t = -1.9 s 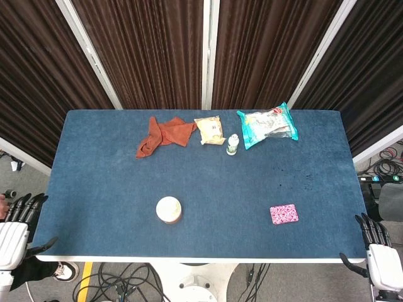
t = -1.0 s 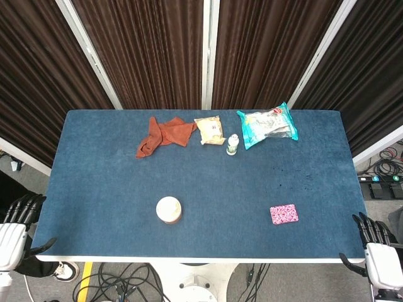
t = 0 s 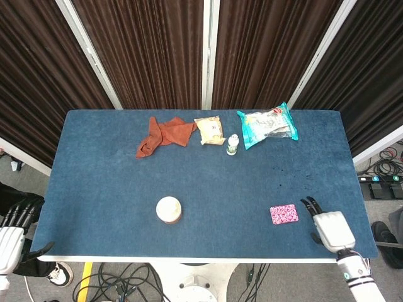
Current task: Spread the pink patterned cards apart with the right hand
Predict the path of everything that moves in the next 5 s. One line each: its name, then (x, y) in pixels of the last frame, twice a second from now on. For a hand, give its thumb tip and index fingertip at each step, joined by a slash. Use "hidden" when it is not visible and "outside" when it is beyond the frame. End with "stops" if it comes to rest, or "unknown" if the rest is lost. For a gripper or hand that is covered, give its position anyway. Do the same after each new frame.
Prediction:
pink patterned cards: (284, 214) (284, 214) (284, 214) (284, 214) (284, 214) (284, 214) (284, 214) (284, 213) (285, 212) (283, 199) (277, 187)
left robot hand: (54, 243)/(44, 201) (52, 242)/(32, 207) (50, 242)/(30, 207) (49, 242)/(28, 207) (49, 242)/(28, 208) (49, 243)/(27, 208) (49, 243)/(27, 208) (48, 243)/(26, 208) (48, 243)/(26, 208) (47, 243)/(24, 207) (44, 243)/(20, 207)
right robot hand: (312, 233)/(300, 200) (292, 224)/(281, 198) (287, 224)/(277, 198) (285, 224)/(275, 198) (286, 224)/(276, 199) (286, 224)/(277, 201) (286, 224)/(277, 202) (285, 223)/(277, 202) (286, 221)/(278, 200) (283, 209)/(277, 188) (276, 197)/(271, 175)

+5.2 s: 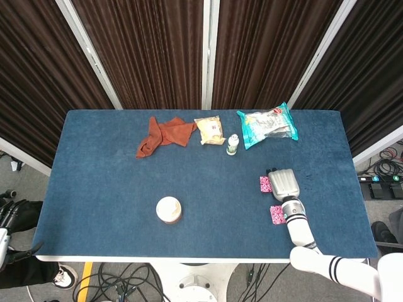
left robot hand: (43, 243)/(18, 207) (46, 244)/(21, 208) (48, 245)/(26, 209) (50, 246)/(28, 210) (49, 246)/(27, 210) (49, 246)/(26, 210) stops
right robot hand: (274, 193)/(267, 172) (279, 200)/(269, 170) (293, 214)/(283, 189) (290, 222)/(280, 198) (286, 224)/(276, 201) (284, 224)/(274, 202) (283, 224)/(273, 202) stops

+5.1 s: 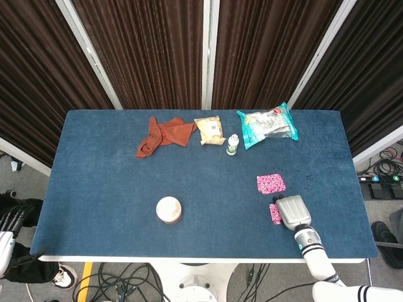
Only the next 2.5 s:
pink patterned cards: (283, 211) (268, 201) (241, 198) (237, 199) stops
right robot hand: (282, 221)/(273, 200) (268, 212)/(258, 190) (240, 208)/(229, 188) (236, 209)/(223, 186) (249, 210)/(235, 181) (269, 211)/(256, 179)

